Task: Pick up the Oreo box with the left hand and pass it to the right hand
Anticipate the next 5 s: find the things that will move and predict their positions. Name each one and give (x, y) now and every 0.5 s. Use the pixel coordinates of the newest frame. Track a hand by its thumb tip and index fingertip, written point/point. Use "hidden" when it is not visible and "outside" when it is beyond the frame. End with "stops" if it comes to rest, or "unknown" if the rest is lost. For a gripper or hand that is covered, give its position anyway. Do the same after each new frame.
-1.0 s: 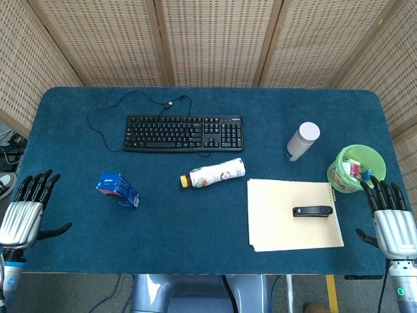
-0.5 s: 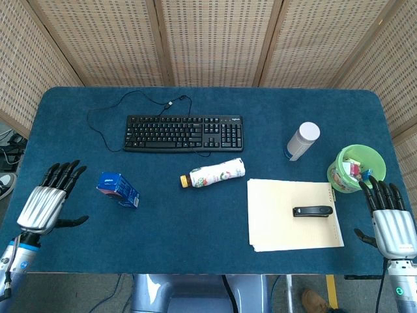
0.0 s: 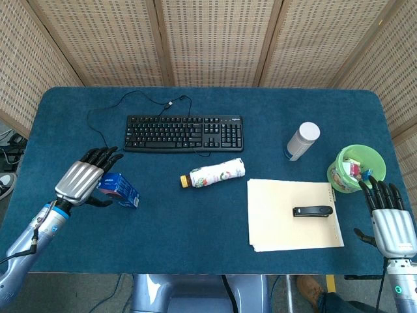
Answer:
blue Oreo box: (118, 190) (118, 192) (120, 181) (162, 169) (206, 166) (237, 171) (247, 173) (245, 176) (244, 174) (249, 170) (250, 175)
left robot hand: (112, 202)/(123, 155) (116, 199)/(116, 176) (129, 190)/(111, 167) (142, 170)/(132, 151) (186, 165)/(176, 150) (218, 170)/(208, 154) (228, 172)/(219, 157) (230, 176)/(224, 161) (230, 180)/(231, 159) (202, 178)/(197, 144) (123, 179)/(109, 132)
right robot hand: (354, 229)/(360, 181) (356, 228)/(362, 181) (354, 228)/(360, 181) (341, 224)/(348, 175) (324, 210)/(330, 161) (294, 202)/(290, 153) (273, 197)/(262, 149) (263, 189)/(252, 144) (266, 185)/(258, 156) (269, 183)/(264, 157) (271, 188)/(266, 162)

